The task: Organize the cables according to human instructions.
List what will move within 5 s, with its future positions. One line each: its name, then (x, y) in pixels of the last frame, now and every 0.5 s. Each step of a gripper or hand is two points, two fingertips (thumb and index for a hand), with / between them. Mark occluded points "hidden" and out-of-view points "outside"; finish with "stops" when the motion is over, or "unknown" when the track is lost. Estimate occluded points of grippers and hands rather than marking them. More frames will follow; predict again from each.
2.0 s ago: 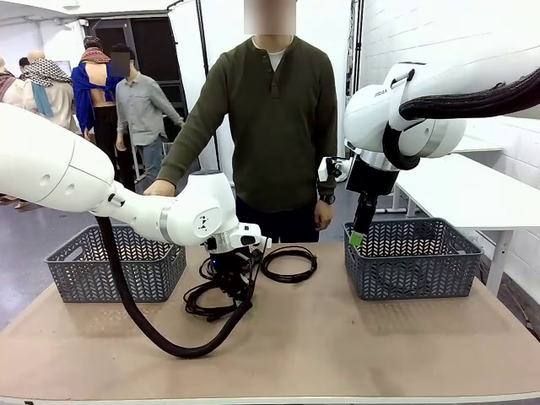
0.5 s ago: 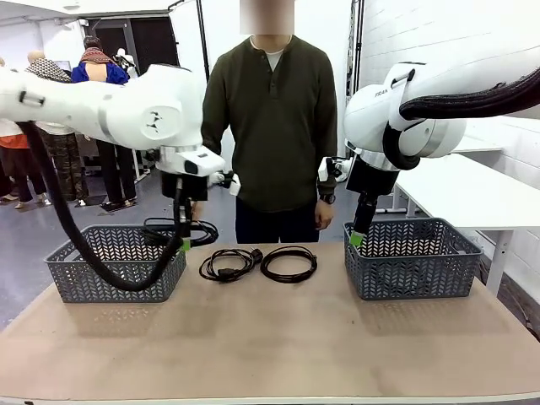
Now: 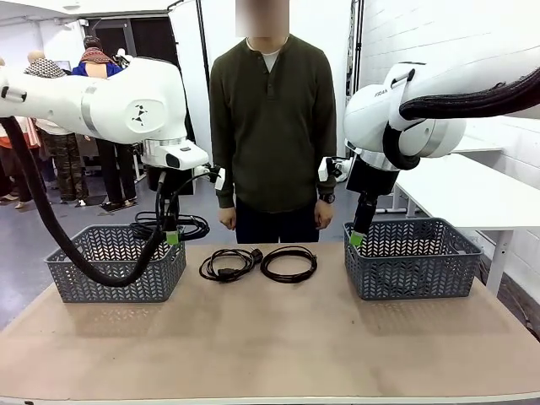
coiled black cable: (170, 227) (155, 224) (139, 220) (127, 219) (125, 227) (123, 235) (126, 235) (124, 264) (123, 280) stops
robot's left gripper: (173, 242)/(174, 240) (177, 244)/(177, 242) (153, 236)/(154, 233) (124, 232)/(126, 229) (119, 238)/(121, 236) (121, 249)/(123, 246) (124, 247)/(126, 245) (122, 252)/(126, 244) (119, 244)/(127, 229) (118, 240)/(127, 223) (118, 241)/(127, 224)

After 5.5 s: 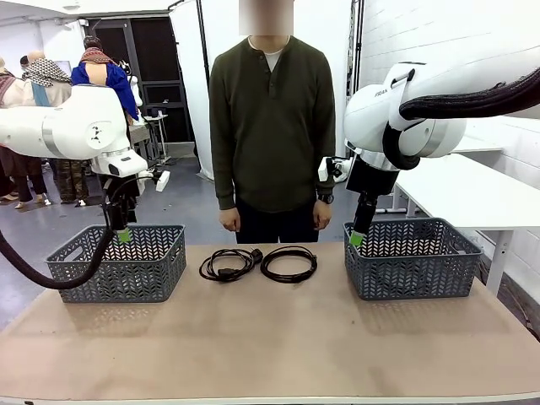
hand on the left: (238, 230)/(234, 231) (239, 230)/(234, 231) (239, 230)/(235, 231) (240, 230)/(235, 231) (242, 228)/(238, 229) (250, 225)/(246, 226) (249, 226)/(246, 227) (242, 229)/(238, 230) (237, 231)/(233, 232) stops
hand on the right: (316, 228)/(319, 230) (322, 228)/(326, 230) (329, 228)/(333, 231) (349, 225)/(355, 228) (380, 215)/(395, 220) (383, 213)/(399, 219) (383, 213)/(399, 219) (381, 212)/(398, 219) stops
robot's left gripper: (127, 239)/(135, 222) (158, 244)/(162, 225) (166, 260)/(167, 239) stops
robot's right gripper: (358, 225)/(354, 243) (358, 225)/(353, 244) (358, 225)/(353, 244) (358, 225)/(353, 243) (358, 225)/(353, 243) (358, 225)/(353, 243) (358, 225)/(353, 243) (358, 225)/(353, 243) (357, 225)/(351, 243) (341, 214)/(321, 228) (326, 218)/(299, 227)

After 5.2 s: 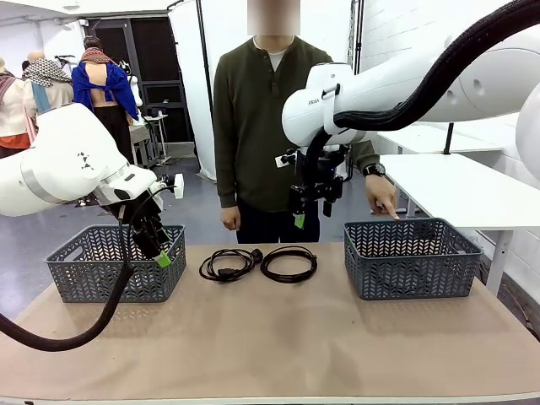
robot's right gripper: (326, 216)/(300, 226) (327, 215)/(300, 224) (328, 220)/(294, 222) (330, 237)/(296, 234) (327, 244)/(294, 239) (327, 243)/(294, 239) (319, 249)/(287, 243) (315, 256)/(287, 247) (316, 264)/(289, 254) (321, 270)/(295, 260) (323, 273)/(297, 263)

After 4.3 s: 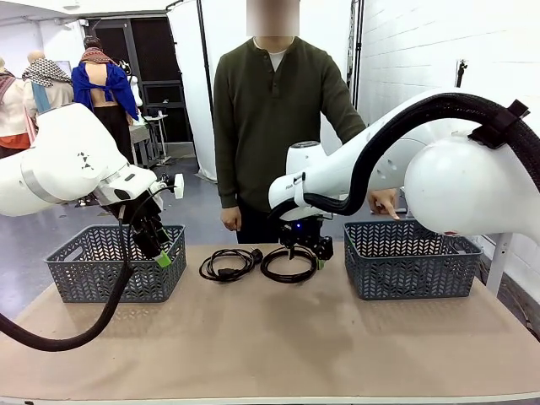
coiled black cable: (289, 264) (289, 264) (289, 264) (289, 264) (289, 264) (287, 263) (286, 262) (286, 248) (288, 234) (300, 236) (306, 239)
hand on the right: (377, 213)/(398, 219) (377, 213)/(398, 219) (377, 213)/(398, 219) (377, 213)/(398, 219) (376, 213)/(398, 219) (376, 213)/(398, 219) (376, 213)/(396, 219) (357, 217)/(370, 221) (337, 222)/(342, 224) (325, 224)/(328, 227) (318, 226)/(322, 228)
robot's right gripper: (319, 269)/(292, 258) (323, 273)/(297, 263) (322, 274)/(297, 264) (322, 274)/(297, 265) (320, 275)/(299, 267) (313, 273)/(306, 271) (311, 272)/(308, 271) (313, 258)/(309, 257) (311, 234)/(307, 234) (321, 224)/(317, 225) (318, 222)/(316, 224)

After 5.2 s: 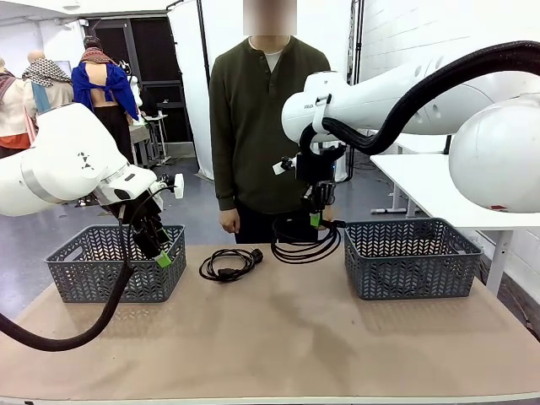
coiled black cable: (306, 240) (309, 238) (343, 232) (377, 226) (387, 227) (390, 230) (394, 232) (395, 237) (394, 247) (394, 259) (394, 263)
robot's right gripper: (318, 223)/(315, 225) (320, 220)/(318, 221) (346, 208)/(346, 210) (369, 204)/(370, 206) (388, 213)/(389, 215) (388, 213)/(389, 216) (386, 213)/(387, 215) (385, 216)/(386, 218) (387, 215)/(390, 220) (386, 207)/(392, 218) (385, 202)/(393, 215)

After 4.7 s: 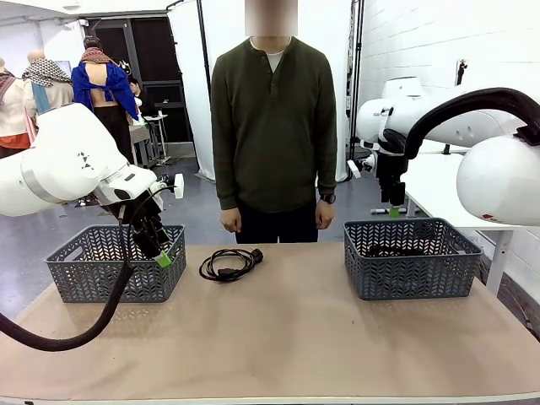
hand on the left: (239, 231)/(235, 232) (238, 231)/(234, 232) (238, 232)/(234, 233) (239, 231)/(235, 232) (239, 231)/(235, 231) (239, 230)/(235, 231) (238, 230)/(234, 231) (238, 231)/(234, 232) (239, 232)/(234, 232) (242, 231)/(238, 232) (249, 228)/(245, 230)
hand on the right: (316, 226)/(320, 229) (316, 227)/(319, 230) (317, 227)/(320, 230) (317, 228)/(321, 230) (317, 228)/(320, 230) (316, 227)/(320, 230) (316, 227)/(319, 230) (316, 227)/(319, 230) (317, 227)/(320, 230) (330, 226)/(336, 228) (360, 220)/(372, 224)
robot's right gripper: (385, 203)/(393, 216) (386, 202)/(393, 215) (385, 202)/(391, 215) (383, 191)/(380, 203) (376, 211)/(371, 225) (364, 232)/(360, 250) (369, 228)/(365, 246) (367, 233)/(356, 250) (353, 236)/(339, 254) (350, 240)/(337, 259) (351, 239)/(337, 258)

